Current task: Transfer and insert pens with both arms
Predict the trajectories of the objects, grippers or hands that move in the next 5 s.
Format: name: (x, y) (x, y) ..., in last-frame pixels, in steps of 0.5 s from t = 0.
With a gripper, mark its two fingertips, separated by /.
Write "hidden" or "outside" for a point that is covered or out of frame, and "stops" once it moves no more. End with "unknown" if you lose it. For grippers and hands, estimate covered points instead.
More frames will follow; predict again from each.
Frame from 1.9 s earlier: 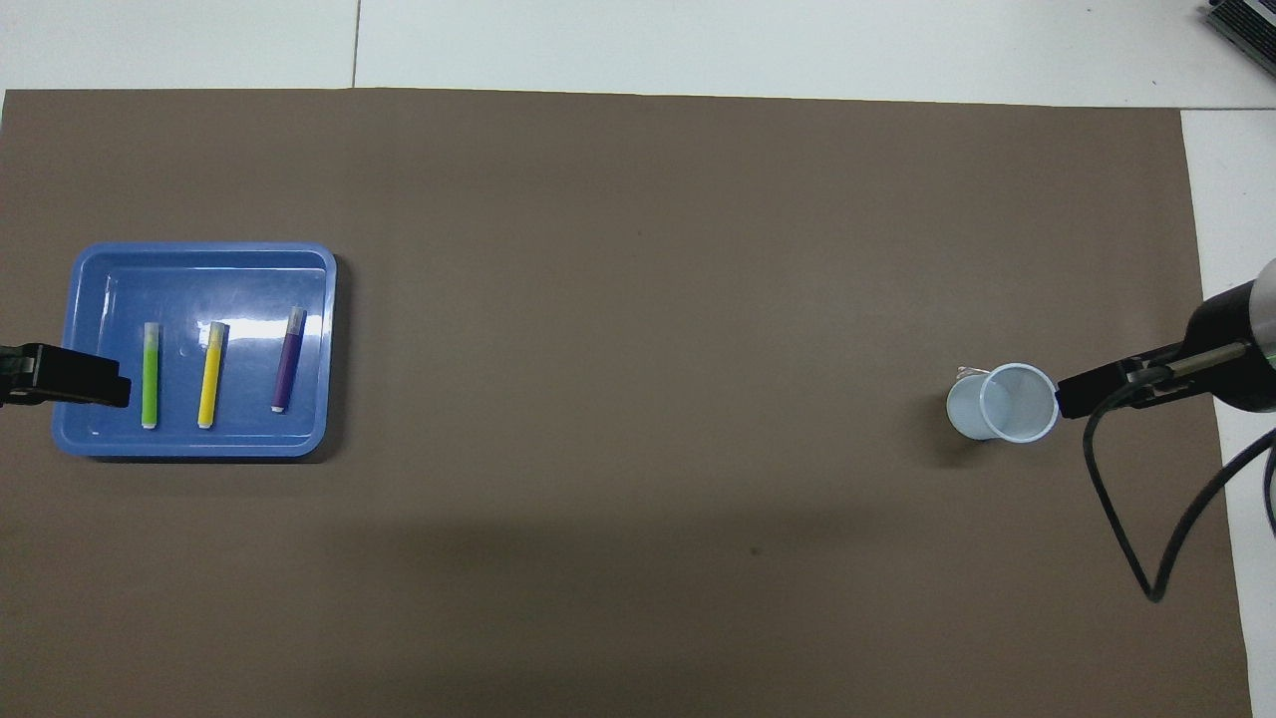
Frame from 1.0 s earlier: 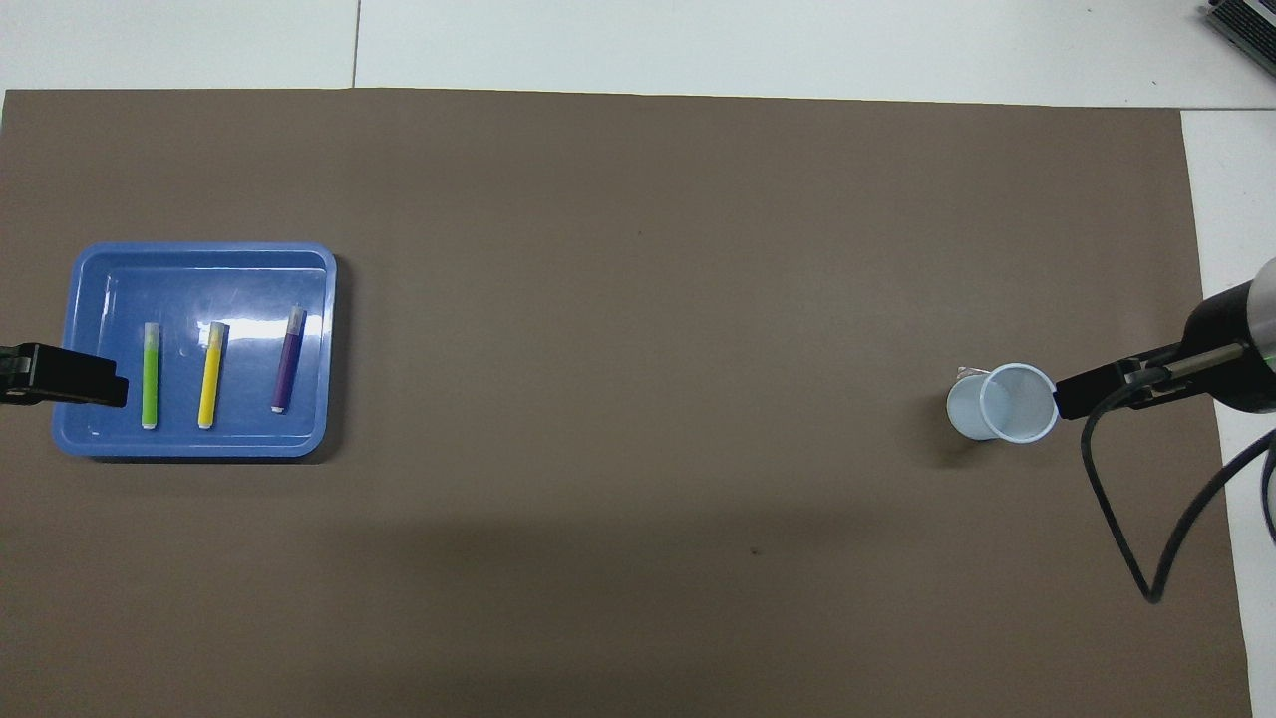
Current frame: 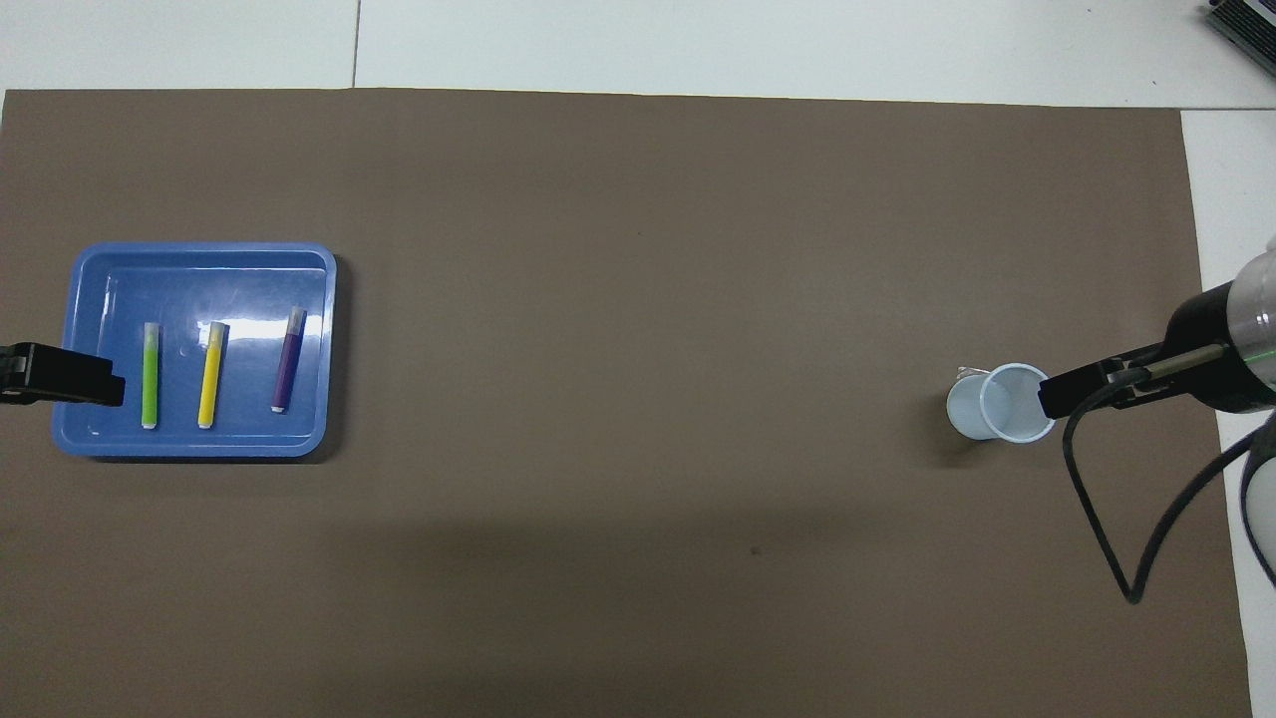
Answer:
robot's left gripper: (109, 390)/outside (108, 385)/outside (108, 384)/outside (109, 384)/outside (157, 378)/(50, 381) (182, 370)/(81, 373) (222, 355)/(130, 357) (251, 329)/(167, 330) (273, 320)/(196, 319) (293, 317)/(219, 315) (295, 325)/(230, 321)
robot's right gripper: (1155, 378)/(1049, 403) (1126, 377)/(1020, 398) (1079, 385)/(976, 385) (1002, 384)/(901, 373) (976, 391)/(879, 372) (936, 390)/(844, 365) (857, 398)/(773, 362) (815, 414)/(732, 380) (805, 419)/(721, 387) (791, 405)/(707, 373) (769, 405)/(690, 368)

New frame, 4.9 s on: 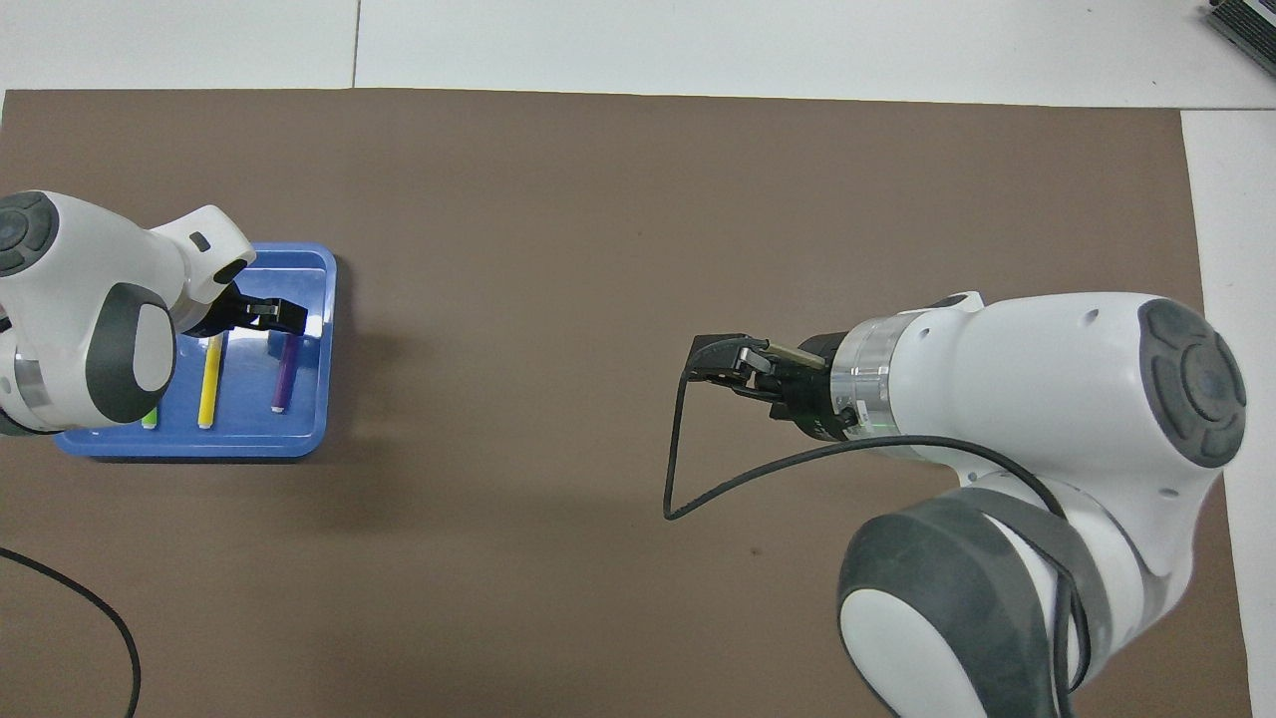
purple pen: (289, 361) (289, 361) (289, 361) (288, 361) (281, 359) (278, 363) (243, 351) (247, 346) (308, 333) (330, 318) (358, 343)
robot's left gripper: (296, 324)/(232, 320) (294, 328)/(230, 324) (300, 334)/(244, 331) (303, 334)/(262, 331) (290, 330)/(278, 328) (290, 334)/(277, 333) (256, 322)/(242, 321) (250, 310)/(236, 313) (299, 300)/(288, 311) (315, 295)/(308, 310) (358, 331)/(353, 348)
robot's right gripper: (771, 405)/(692, 370) (767, 404)/(689, 366) (762, 407)/(684, 370) (758, 411)/(680, 374) (759, 411)/(680, 374) (749, 413)/(674, 372) (742, 407)/(669, 359) (742, 407)/(669, 359) (678, 402)/(608, 348) (598, 403)/(530, 345) (503, 398)/(439, 332)

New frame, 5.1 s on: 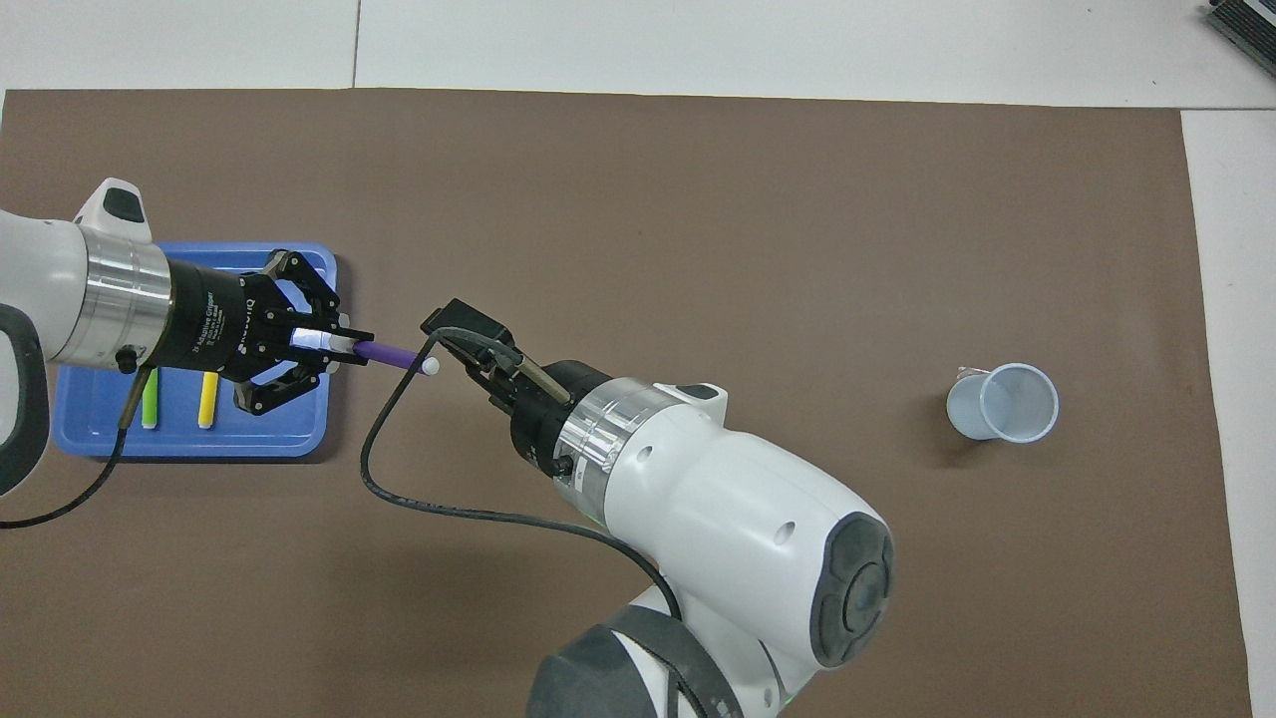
purple pen: (365, 349) (389, 367) (387, 363) (387, 363) (387, 363) (401, 367) (470, 376) (602, 383) (781, 400) hidden hidden
robot's left gripper: (362, 336)/(358, 353) (387, 356)/(384, 374) (379, 354)/(377, 372) (379, 353)/(376, 371) (377, 352)/(375, 370) (388, 354)/(385, 376) (405, 327)/(387, 421) (391, 333)/(354, 422) (336, 389)/(264, 446) (317, 377)/(236, 421) (305, 386)/(220, 405)
robot's right gripper: (495, 389)/(432, 322) (453, 376)/(399, 319) (440, 364)/(414, 336) (437, 360)/(420, 343) (436, 359)/(424, 346) (437, 360)/(424, 348) (479, 368)/(464, 360) (591, 374)/(575, 372) (762, 390)/(745, 395) (984, 387)/(969, 398) (1077, 352)/(1064, 364)

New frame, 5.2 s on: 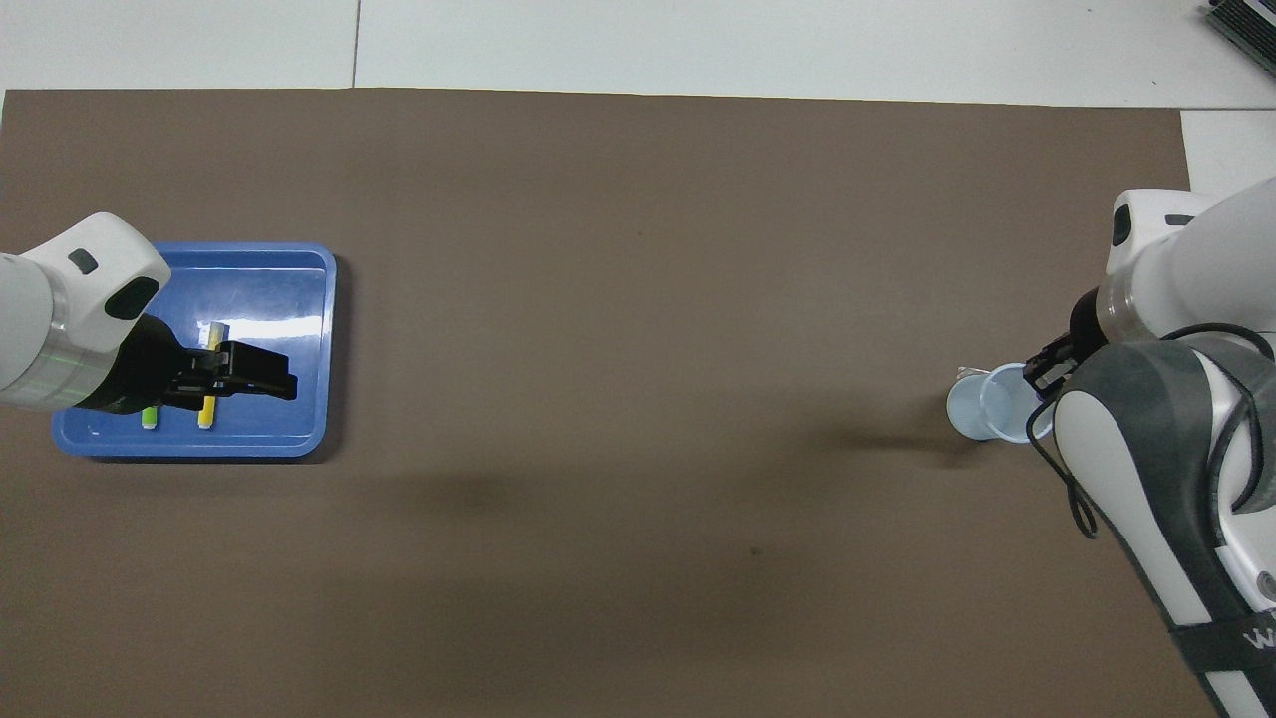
robot's left gripper: (287, 386)/(201, 397) (248, 367)/(162, 367) (230, 343)/(150, 337) (224, 332)/(149, 323) (230, 326)/(158, 316) (225, 330)/(162, 320) (220, 342)/(159, 332) (229, 357)/(182, 349) (216, 352)/(201, 350) (217, 351)/(204, 349) (223, 341)/(210, 341)
robot's right gripper: (1050, 356)/(1037, 366) (1015, 360)/(1003, 370) (1019, 369)/(985, 394) (1025, 360)/(957, 403) (908, 387)/(833, 398) (803, 404)/(724, 385) (735, 401)/(664, 358) (722, 404)/(651, 361) stops

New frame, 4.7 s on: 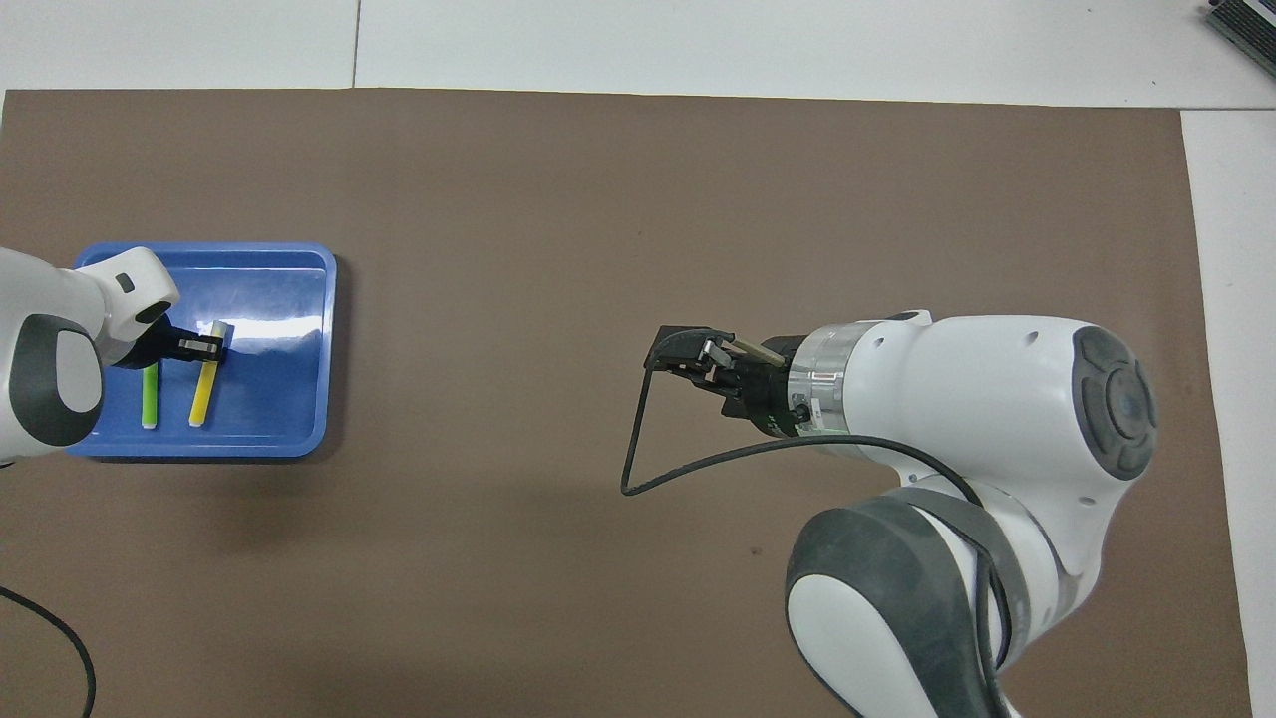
yellow pen: (207, 373) (241, 356) (294, 335) (348, 320) (377, 326) (396, 335) (411, 342) (415, 344) (416, 346) (417, 346) (452, 331)
robot's left gripper: (218, 352)/(205, 351) (237, 331)/(223, 333) (294, 314)/(283, 324) (345, 302)/(339, 318) (363, 313)/(360, 331) (396, 327)/(394, 345) (406, 332)/(403, 349) (407, 333)/(404, 351) (408, 336)/(406, 354) (410, 334)/(408, 352) (412, 322)/(406, 364)
robot's right gripper: (723, 403)/(652, 360) (714, 394)/(649, 344) (648, 381)/(593, 317) (571, 412)/(509, 354) (516, 410)/(455, 354) (483, 403)/(419, 345) (468, 384)/(426, 345) (461, 368)/(427, 336) (452, 356)/(437, 342) (452, 353)/(439, 341) (467, 339)/(455, 327)

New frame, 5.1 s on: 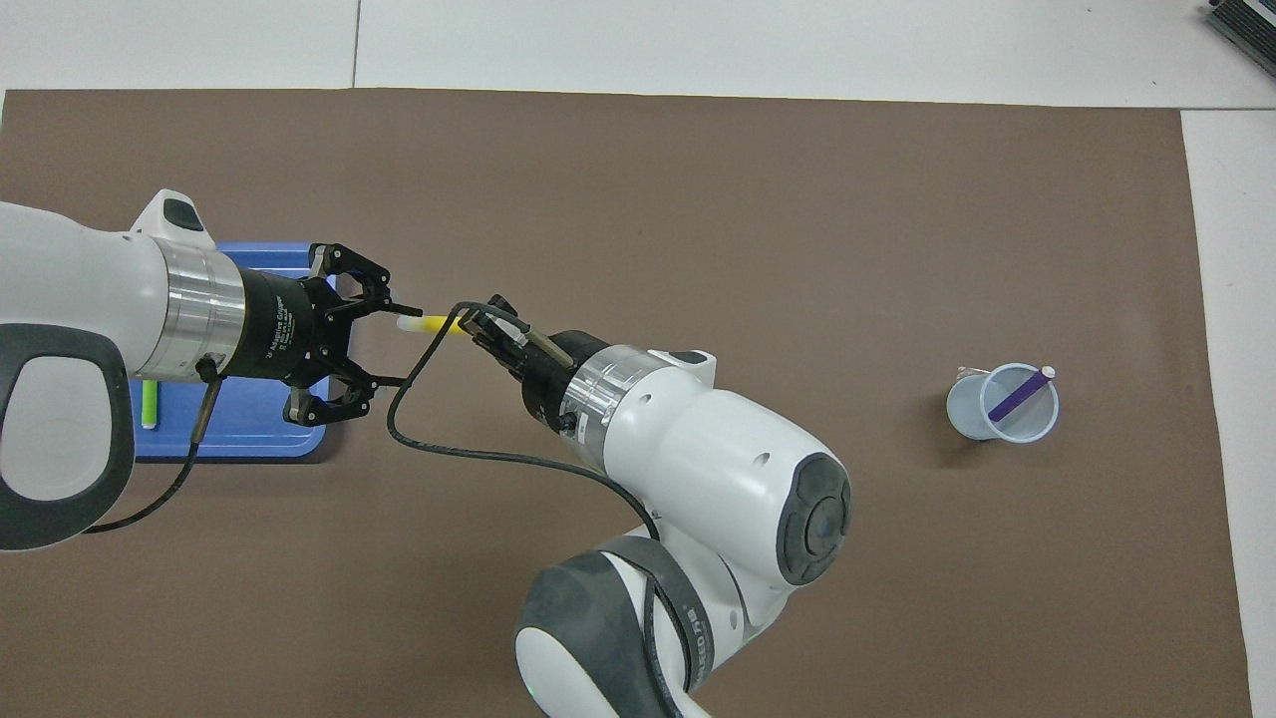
yellow pen: (463, 327) (561, 348) (680, 377) (891, 399) hidden hidden hidden hidden hidden hidden hidden
robot's left gripper: (411, 314)/(402, 375) (411, 316)/(389, 382) (353, 343)/(310, 390) (261, 371)/(203, 386) (187, 366)/(127, 364) (147, 355)/(88, 348) (143, 345)/(88, 337) (153, 339)/(103, 331) (157, 338)/(112, 332) (168, 340)/(132, 335) (156, 336)/(143, 334)
robot's right gripper: (479, 331)/(468, 319) (549, 347)/(535, 339) (676, 372)/(660, 371) (874, 404)/(857, 410) (1071, 375)/(1058, 387) (1042, 367)/(1029, 378) (1029, 367)/(1006, 386) (1003, 369)/(929, 403) (867, 396)/(786, 395) (785, 401)/(706, 378) (704, 421)/(629, 381)

